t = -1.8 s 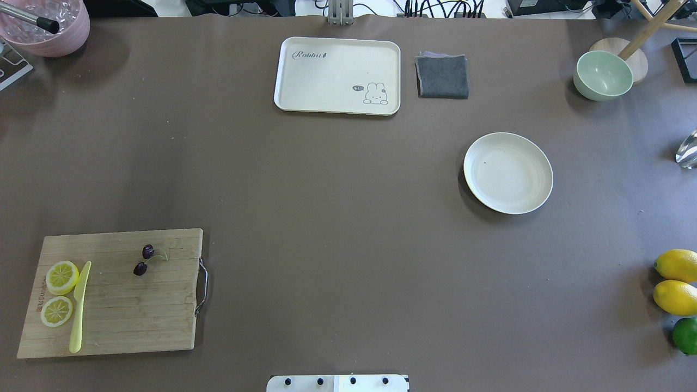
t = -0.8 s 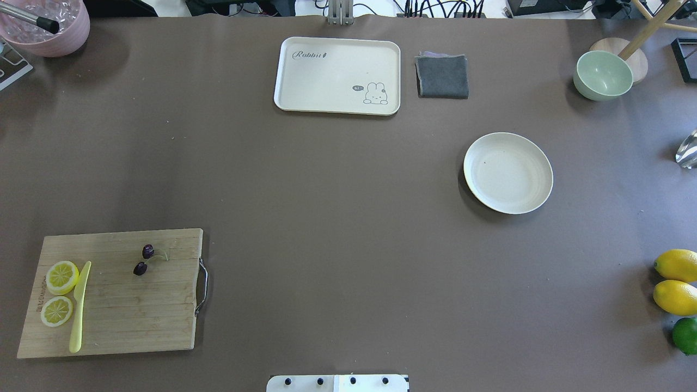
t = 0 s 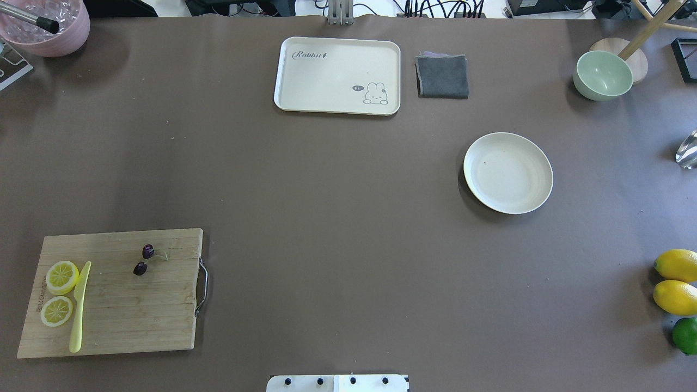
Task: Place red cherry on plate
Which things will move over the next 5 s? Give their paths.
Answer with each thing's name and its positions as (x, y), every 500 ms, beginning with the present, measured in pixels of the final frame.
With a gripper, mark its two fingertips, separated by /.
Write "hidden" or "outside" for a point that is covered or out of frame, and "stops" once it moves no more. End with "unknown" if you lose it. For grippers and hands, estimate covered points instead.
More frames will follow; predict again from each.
robot's right gripper: outside outside outside outside outside outside (688, 128)/outside (585, 133)/(626, 130) (541, 155)/(578, 152) (528, 174)/(562, 171) (531, 173)/(545, 171)

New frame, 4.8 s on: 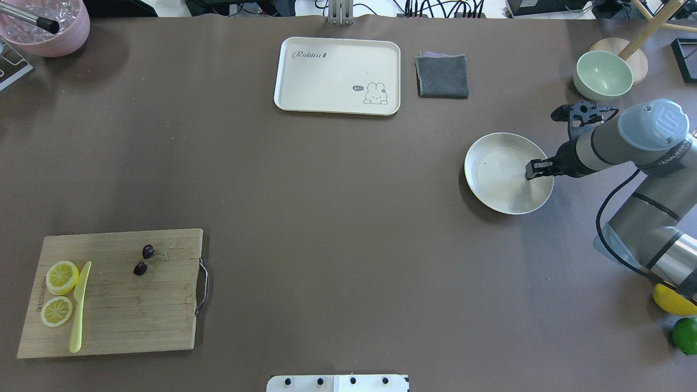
round cream plate: (510, 173) (501, 167) (491, 160) (443, 146) (366, 167) (344, 182) (322, 197) (331, 195) stops
robot's left gripper: outside outside outside outside outside outside outside outside outside outside (24, 186)/(64, 188)
robot's right gripper: (527, 175)/(551, 173) (539, 167)/(543, 167) (531, 153)/(533, 153) (482, 134)/(484, 135) (401, 162)/(403, 162) (361, 186)/(362, 186) (363, 189)/(365, 190) (373, 188)/(375, 188) (372, 171)/(395, 172) (423, 130)/(458, 133) (490, 103)/(526, 102)

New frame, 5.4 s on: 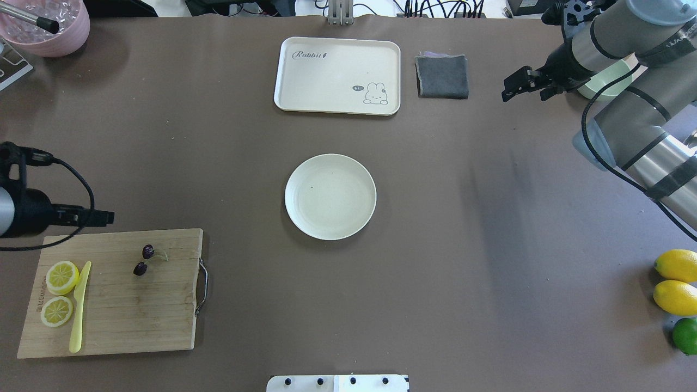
pair of dark red cherries: (145, 259) (145, 259) (145, 259) (145, 259) (145, 259) (145, 259) (145, 256) (164, 228) (243, 209) (315, 209) (325, 205)
robot's left gripper: (73, 213)/(113, 218) (117, 242)/(154, 253) (125, 253)/(158, 263) (130, 257)/(156, 266) (131, 262)/(157, 270) (141, 266)/(149, 269) (143, 263)/(147, 264) (155, 236)/(159, 238) (251, 209)/(254, 210) (315, 220)/(319, 220) (334, 217)/(338, 218)
robot's right gripper: (505, 98)/(540, 97) (508, 98)/(544, 98) (510, 100)/(546, 99) (512, 101)/(547, 100) (512, 100)/(548, 100) (513, 100)/(549, 99) (515, 97)/(551, 97) stops

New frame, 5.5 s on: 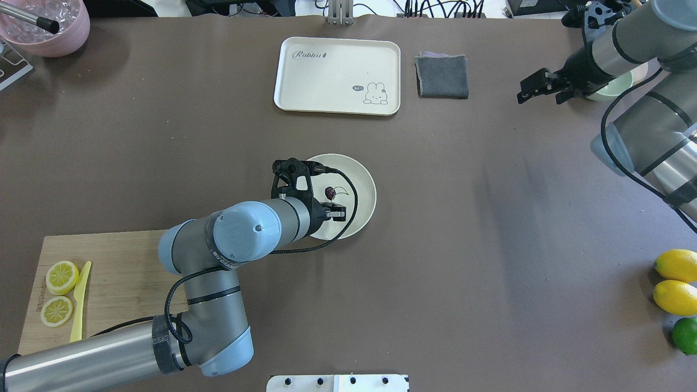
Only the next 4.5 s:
robot's left gripper: (329, 207)/(334, 207) (301, 177)/(326, 177) (217, 123)/(255, 121) (53, 96)/(94, 95) outside outside outside stops
robot's right gripper: (520, 100)/(556, 100) (521, 100)/(557, 100) (564, 89)/(601, 90) (648, 97)/(689, 92) outside outside outside outside stops

